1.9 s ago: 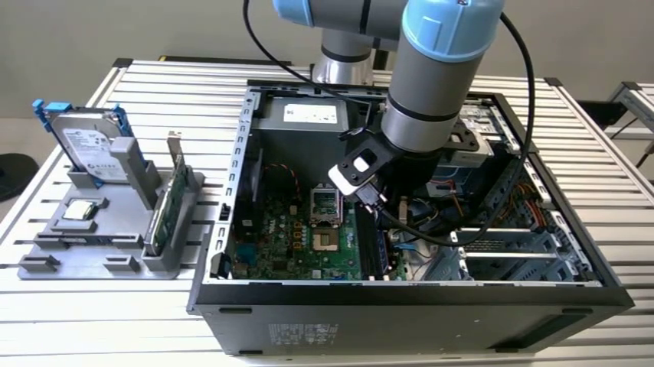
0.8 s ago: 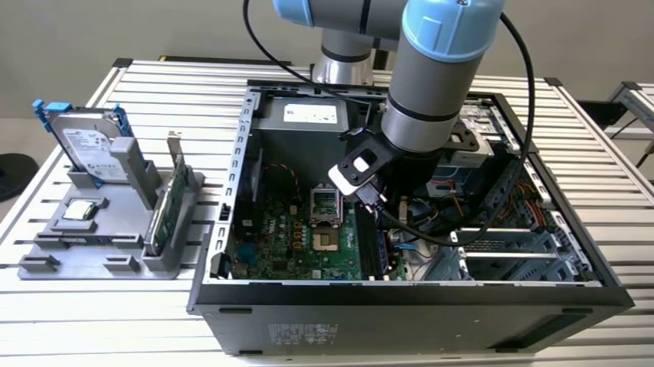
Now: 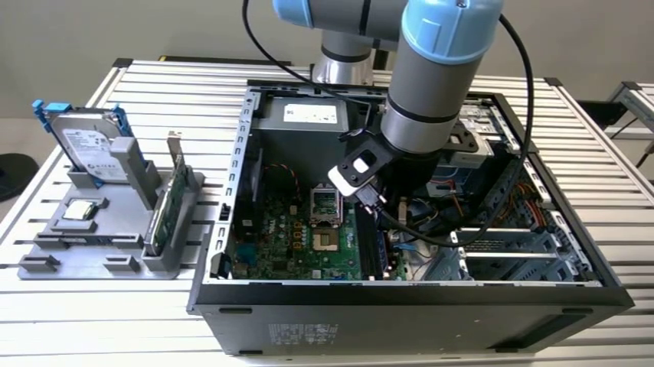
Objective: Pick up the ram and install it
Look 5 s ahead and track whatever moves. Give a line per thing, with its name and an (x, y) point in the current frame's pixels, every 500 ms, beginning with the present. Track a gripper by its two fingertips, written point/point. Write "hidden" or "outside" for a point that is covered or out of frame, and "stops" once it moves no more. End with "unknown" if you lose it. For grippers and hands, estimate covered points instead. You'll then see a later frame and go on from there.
gripper: (383, 227)/(383, 227) (383, 227)/(383, 227) (383, 227)/(383, 227) (383, 227)/(383, 227) (384, 225)/(384, 225) (387, 217)/(387, 217) (390, 208)/(390, 208) (394, 198)/(394, 198) (397, 188)/(397, 188) (399, 182)/(399, 182) (399, 182)/(399, 182)

